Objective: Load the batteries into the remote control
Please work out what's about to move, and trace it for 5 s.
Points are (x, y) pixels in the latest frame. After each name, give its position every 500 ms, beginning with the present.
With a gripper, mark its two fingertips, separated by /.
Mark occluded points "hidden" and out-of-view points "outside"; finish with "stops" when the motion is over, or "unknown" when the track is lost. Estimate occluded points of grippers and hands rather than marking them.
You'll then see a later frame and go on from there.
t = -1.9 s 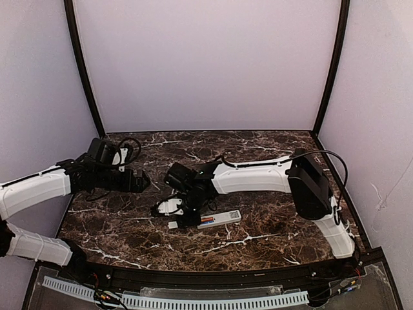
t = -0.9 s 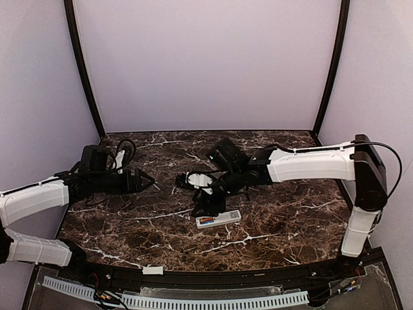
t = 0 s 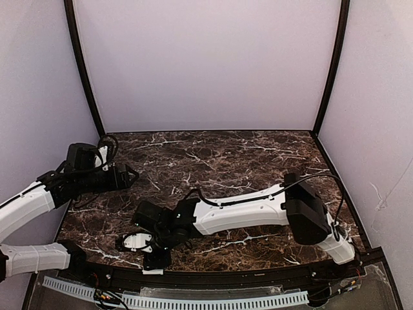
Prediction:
white battery cover: (153, 270) hidden hidden hidden (194, 165) (189, 162) (189, 164) (189, 170) (187, 172) (200, 191) (201, 199)
robot's left gripper: (120, 179)/(138, 175) (114, 177)/(132, 172) (112, 181)/(131, 177) (116, 179)/(134, 176) (134, 178)/(148, 179) (169, 176)/(183, 181) (183, 168)/(196, 170) (190, 168)/(191, 168) (189, 170)/(189, 171) (203, 191)/(203, 191) (203, 198)/(203, 198)
robot's right gripper: (146, 271)/(146, 255) (150, 276)/(150, 260) (149, 271)/(150, 265) (162, 234)/(164, 228) (188, 163)/(193, 161) (184, 158)/(188, 157) (183, 158)/(188, 158) (185, 162)/(194, 161) (218, 152)/(222, 149) (209, 187)/(208, 185) (207, 194)/(207, 193)

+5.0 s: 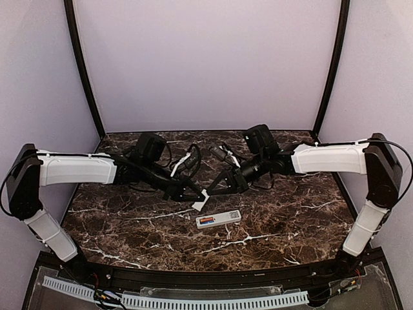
white battery cover: (201, 200) (209, 187) (210, 173) (206, 174) (205, 173) (204, 176) (203, 179) (202, 185) (202, 196) (202, 213) (205, 217)
robot's left gripper: (203, 198)/(203, 198) (185, 183)/(189, 188) (192, 178)/(193, 177) (195, 179)/(196, 178) (187, 168)/(198, 186) (192, 173)/(199, 192) (197, 176)/(202, 189) (199, 180)/(202, 189) (197, 191)/(199, 199) (193, 215)/(194, 222) (200, 217)/(201, 224)
robot's right gripper: (208, 194)/(207, 194) (223, 180)/(223, 180) (218, 173)/(218, 173) (216, 171)/(216, 171) (215, 168)/(214, 168) (214, 174)/(214, 175) (213, 178)/(213, 178) (213, 179)/(213, 179) (219, 179)/(219, 186) (227, 193)/(233, 194) (224, 202)/(227, 202)

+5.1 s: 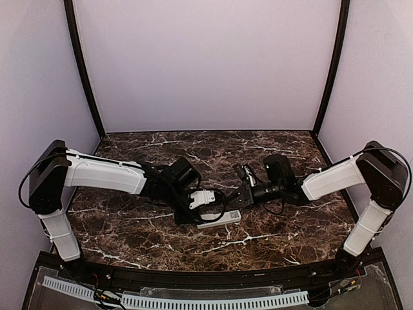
robot's left gripper: (200, 216)/(201, 223) (198, 218)/(199, 224) (200, 218)/(201, 224) (201, 219)/(202, 225) (201, 218)/(202, 226) (201, 217)/(203, 227) (201, 216)/(203, 229) (199, 204)/(203, 220) (165, 170)/(185, 185) (168, 189)/(185, 196) (175, 205)/(186, 207)
robot's right gripper: (223, 203)/(225, 204) (219, 212)/(220, 212) (215, 211)/(215, 211) (214, 212)/(214, 212) (214, 212)/(214, 213) (214, 212)/(214, 213) (214, 212)/(214, 213) (215, 213)/(215, 213) (218, 191)/(225, 184) (212, 198)/(218, 177) (210, 228)/(210, 207)

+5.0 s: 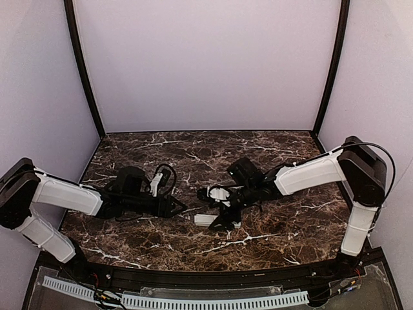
robot's left gripper: (175, 206)/(185, 207) (180, 209)/(187, 209) (185, 212)/(190, 212) (191, 210)/(195, 209) (193, 211)/(195, 210) (195, 210)/(197, 210) stops
robot's right gripper: (210, 229)/(210, 208) (206, 231)/(206, 214) (203, 225)/(205, 214) (203, 223)/(204, 214) (202, 219)/(204, 210) (202, 219)/(205, 209) (205, 216)/(212, 196) (214, 201)/(216, 197) (213, 213)/(214, 211) (210, 213)/(210, 212) (210, 211)/(213, 203)

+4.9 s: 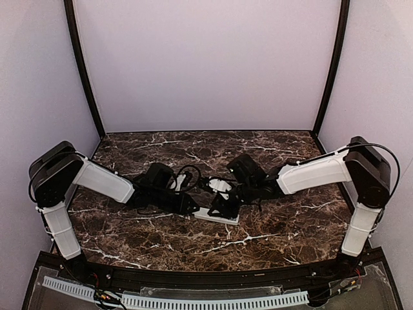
robot's right gripper: (209, 214)/(213, 205) (217, 215)/(220, 208) (210, 210)/(214, 203) (209, 210)/(212, 204) (209, 210)/(212, 205) (209, 211)/(212, 205) (222, 200)/(228, 192) (236, 217)/(242, 211) (236, 224)/(241, 220) (236, 228)/(240, 225) (235, 227)/(240, 224)

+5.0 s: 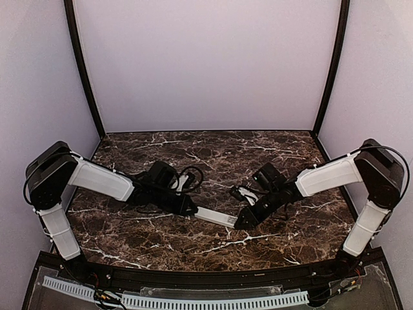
white remote control: (216, 217) (217, 216) (217, 216) (217, 216) (217, 216) (218, 216) (219, 213) (215, 160) (217, 153) stops
white battery cover: (205, 212) (205, 213) hidden hidden (205, 213) (205, 213) (207, 211) (204, 167) (206, 163) stops
robot's left gripper: (196, 211)/(197, 212) (190, 211)/(199, 214) (197, 192)/(203, 207) (218, 212)/(215, 227) (224, 214)/(221, 226) (224, 215)/(222, 224) (226, 211)/(225, 220) (219, 154)/(220, 163) (223, 142)/(222, 151) (222, 144)/(220, 154) (221, 145)/(220, 154)
robot's right gripper: (235, 227)/(240, 224) (236, 214)/(243, 210) (247, 184)/(258, 176) (257, 187)/(269, 179) (261, 186)/(273, 179) (261, 182)/(273, 174) (260, 180)/(272, 172) (257, 157)/(263, 146) (240, 149)/(239, 133) (226, 146)/(223, 130) (222, 142)/(221, 133)

